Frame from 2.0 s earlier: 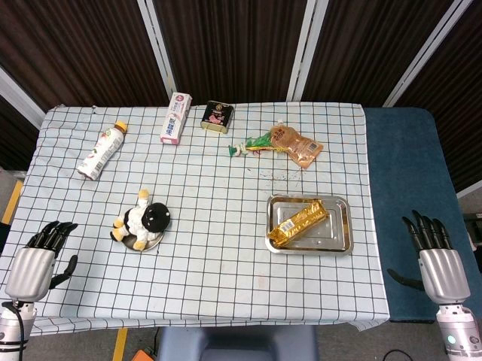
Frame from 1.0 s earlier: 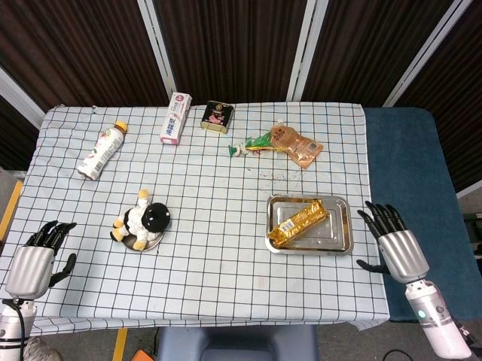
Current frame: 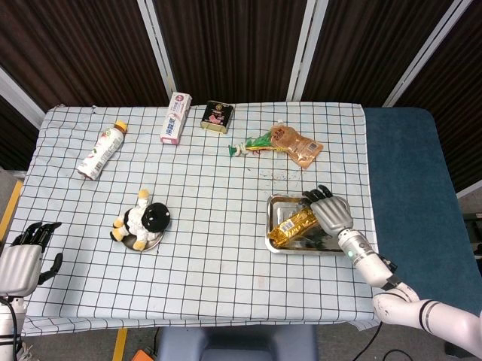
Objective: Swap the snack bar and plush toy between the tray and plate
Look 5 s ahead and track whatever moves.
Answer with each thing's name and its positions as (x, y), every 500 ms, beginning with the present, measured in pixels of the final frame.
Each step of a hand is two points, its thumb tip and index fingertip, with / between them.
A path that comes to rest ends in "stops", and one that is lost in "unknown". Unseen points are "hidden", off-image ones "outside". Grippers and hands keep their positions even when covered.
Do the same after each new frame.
gold snack bar: (298, 223) (298, 218) (261, 210) (236, 205) (220, 210) stops
left robot hand: (60, 253)/(61, 223) (60, 254)/(60, 223) (63, 256)/(64, 226) (59, 254)/(60, 225) (62, 255)/(63, 226) (70, 254)/(72, 225) (89, 250)/(92, 217) (136, 250)/(142, 211) (154, 245)/(159, 208) (154, 239)/(159, 204) (150, 234)/(155, 201)
right robot hand: (305, 236)/(302, 200) (304, 228)/(302, 198) (267, 221)/(265, 190) (238, 215)/(234, 185) (229, 224)/(220, 189) (262, 232)/(250, 188) (332, 247)/(332, 197) (385, 259)/(404, 207) (382, 262)/(400, 209) (379, 263)/(396, 211) (378, 264)/(395, 212)

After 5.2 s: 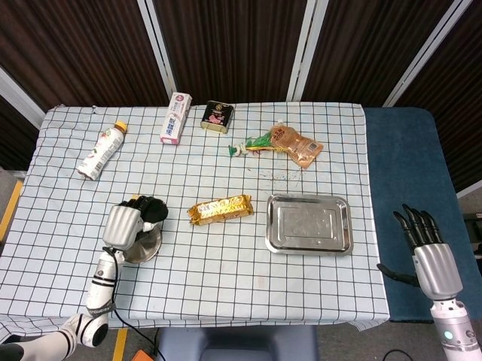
gold snack bar: (220, 210) (220, 210) (220, 210) (220, 210) (220, 210) (220, 210) (220, 210) (220, 206) (221, 210) (219, 214) (193, 210)
black and white plush toy: (139, 214) (179, 234) (208, 245) (213, 251) (219, 263) (221, 261) (221, 261) (224, 257) (221, 261) stops
left robot hand: (148, 232)/(154, 200) (188, 254)/(195, 221) (215, 265)/(227, 230) (212, 263)/(225, 226) (198, 258)/(212, 223) (210, 235)/(221, 201) (227, 239)/(240, 205) (232, 232)/(242, 200) (230, 223)/(241, 191) (229, 221)/(235, 199) (200, 218)/(205, 195)
right robot hand: (377, 265)/(394, 212) (379, 268)/(397, 215) (382, 270)/(403, 217) (384, 270)/(406, 217) (385, 272)/(407, 217) (381, 275)/(400, 220) (380, 277)/(398, 222) (380, 278)/(398, 223) (379, 279)/(396, 223) stops

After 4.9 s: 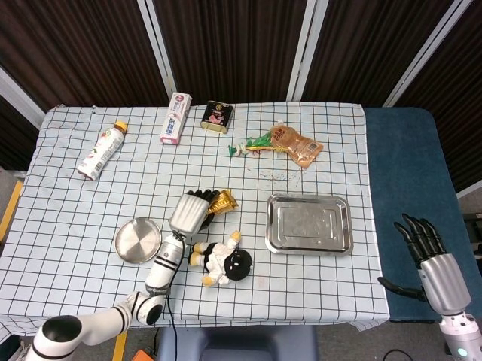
gold snack bar: (206, 208) (140, 222) (139, 229) stops
black and white plush toy: (221, 261) (221, 261) (221, 261) (221, 261) (221, 261) (221, 261) (221, 261) (221, 262) (226, 252) (270, 232) (310, 228)
left robot hand: (213, 214)/(218, 193) (147, 230)/(151, 206) (145, 237)/(149, 214) (129, 240)/(134, 207) (91, 250)/(93, 214) (65, 253)/(63, 217) (66, 253)/(65, 218) (62, 252)/(59, 218) (62, 253)/(61, 219) (65, 253)/(64, 221) (69, 254)/(69, 222)
right robot hand: (378, 278)/(395, 223) (376, 277)/(391, 222) (376, 275)/(392, 220) (375, 275)/(388, 221) (350, 278)/(351, 223) (297, 284)/(276, 233) (263, 287)/(236, 240) (236, 287)/(214, 244) (238, 270)/(224, 233) (284, 253)/(273, 216) (322, 250)/(316, 207)

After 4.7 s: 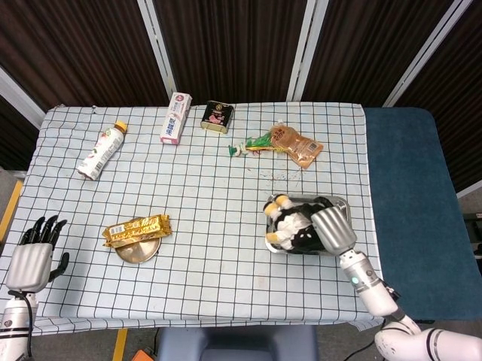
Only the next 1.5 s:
black and white plush toy: (295, 225) (320, 230) (327, 231) (325, 229)
right robot hand: (310, 246)/(300, 209) (330, 253)/(326, 205) (339, 254)/(339, 202) (369, 254)/(382, 202)

